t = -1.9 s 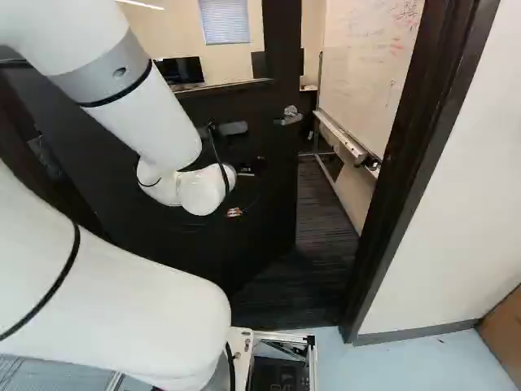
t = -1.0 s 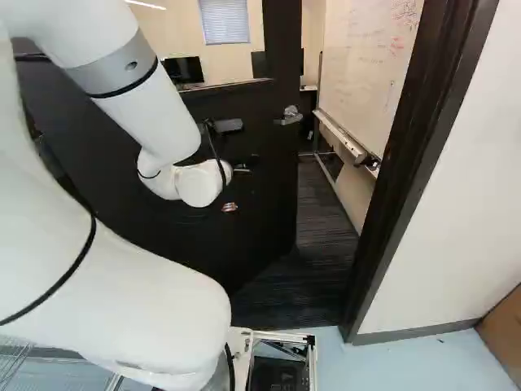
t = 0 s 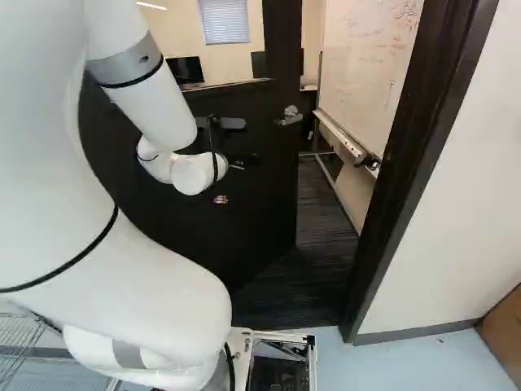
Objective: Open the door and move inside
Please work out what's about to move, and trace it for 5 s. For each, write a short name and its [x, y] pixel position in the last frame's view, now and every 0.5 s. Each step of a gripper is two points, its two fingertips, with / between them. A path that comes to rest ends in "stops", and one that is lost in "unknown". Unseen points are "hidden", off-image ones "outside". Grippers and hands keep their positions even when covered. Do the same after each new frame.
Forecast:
dark wooden door with window: [187, 143] [183, 142] [179, 141] [174, 140] [170, 140] [165, 139] [158, 139] [152, 138] [145, 137] [138, 137] [131, 137]
black two-finger gripper: [217, 151]/[256, 154] [212, 150]/[250, 153] [207, 149]/[244, 152] [201, 148]/[237, 150] [195, 147]/[230, 147] [188, 145]/[223, 145] [183, 144]/[217, 142] [177, 143]/[212, 141] [172, 142]/[206, 139] [166, 141]/[200, 138] [161, 141]/[194, 137]

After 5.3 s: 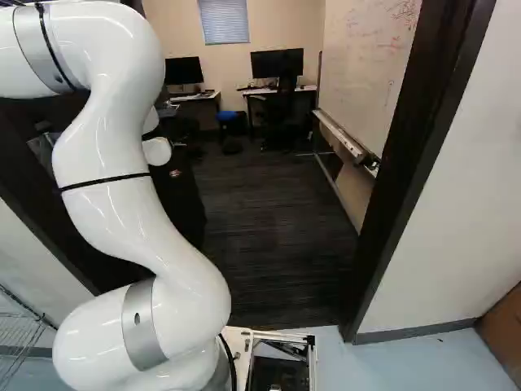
dark wooden door with window: [127, 136] [121, 136] [116, 136] stops
black two-finger gripper: [158, 141]/[191, 136] [153, 141]/[186, 135] [150, 141]/[184, 135] [154, 141]/[187, 135] [162, 140]/[195, 136] [169, 139]/[202, 136] [178, 139]/[211, 136] [187, 138]/[221, 137] [197, 138]/[230, 138] [208, 138]/[241, 139] [217, 139]/[251, 142]

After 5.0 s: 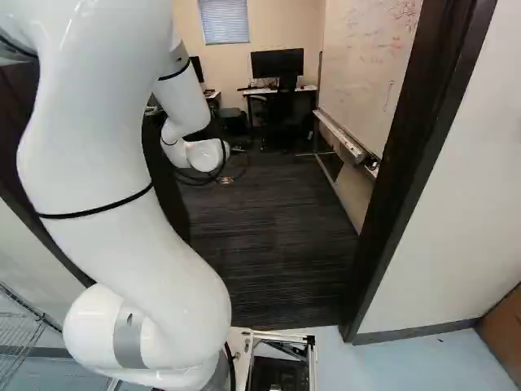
dark wooden door with window: [115, 136] [115, 136] [115, 136] [115, 136] [115, 136] [115, 136] [115, 136] [111, 139] [104, 146] [97, 153] [85, 165]
black two-finger gripper: [217, 139]/[251, 142] [221, 140]/[255, 143] [221, 143]/[257, 147] [220, 152]/[258, 155] [216, 166]/[258, 168] [215, 173]/[259, 174] [214, 179]/[259, 181] stops

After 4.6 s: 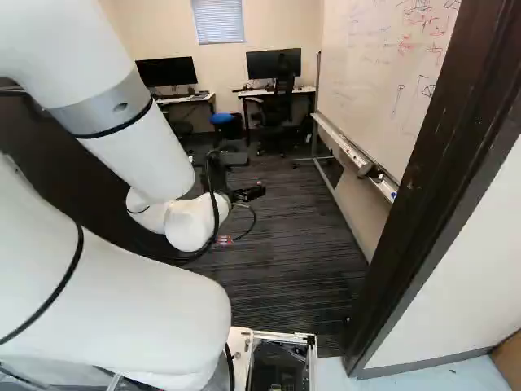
dark wooden door with window: [95, 155] [83, 167] [73, 179] [69, 191] [68, 202] [60, 213] [46, 228] [31, 244] [20, 265] [16, 285] [14, 305]

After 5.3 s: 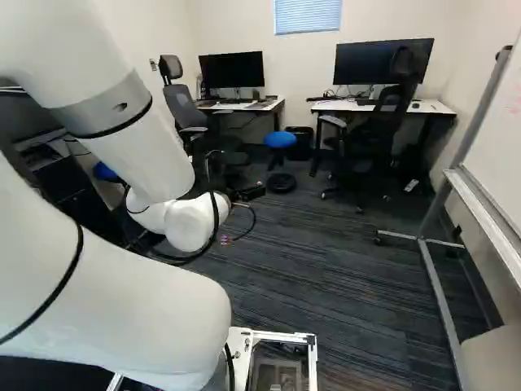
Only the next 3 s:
dark wooden door with window: [13, 318] [12, 334] [10, 350] [7, 367] hidden hidden hidden

